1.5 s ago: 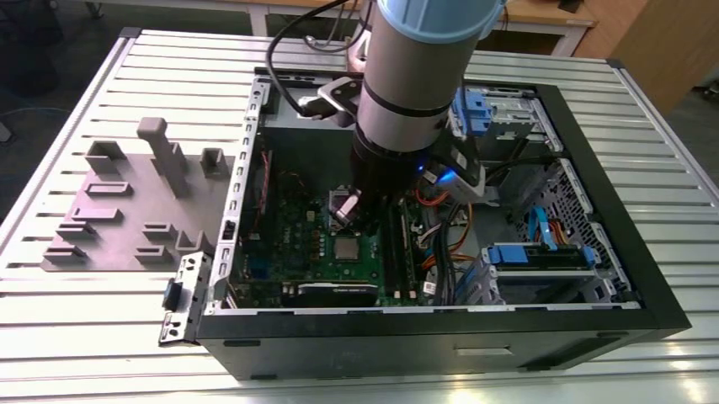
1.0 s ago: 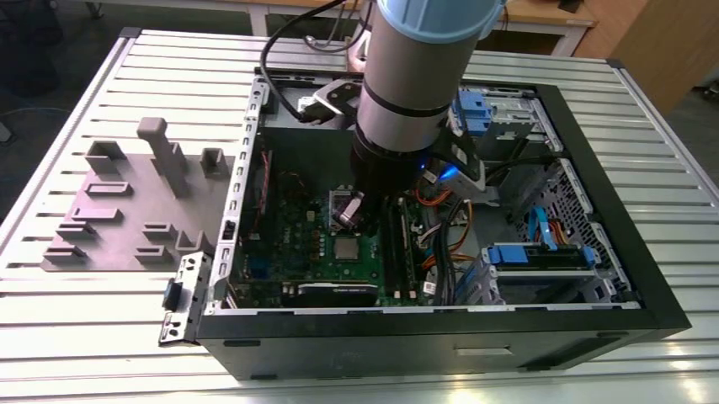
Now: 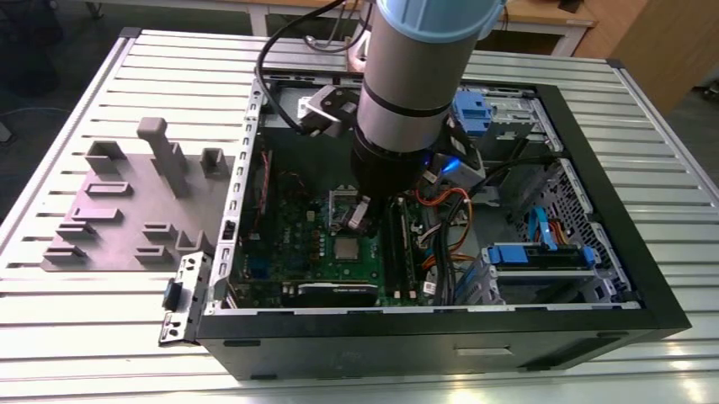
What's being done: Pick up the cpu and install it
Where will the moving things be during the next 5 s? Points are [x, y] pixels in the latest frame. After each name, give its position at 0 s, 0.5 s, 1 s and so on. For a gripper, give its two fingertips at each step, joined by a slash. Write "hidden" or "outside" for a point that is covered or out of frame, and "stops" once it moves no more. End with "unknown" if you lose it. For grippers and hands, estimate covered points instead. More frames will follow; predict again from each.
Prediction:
gripper: [372, 235]/[372, 235] [372, 235]/[372, 236] [373, 233]/[373, 233] [373, 228]/[372, 228] [374, 224]/[374, 224] [375, 223]/[374, 223] [375, 224]/[375, 224] [375, 221]/[375, 222] [376, 214]/[376, 215] stops

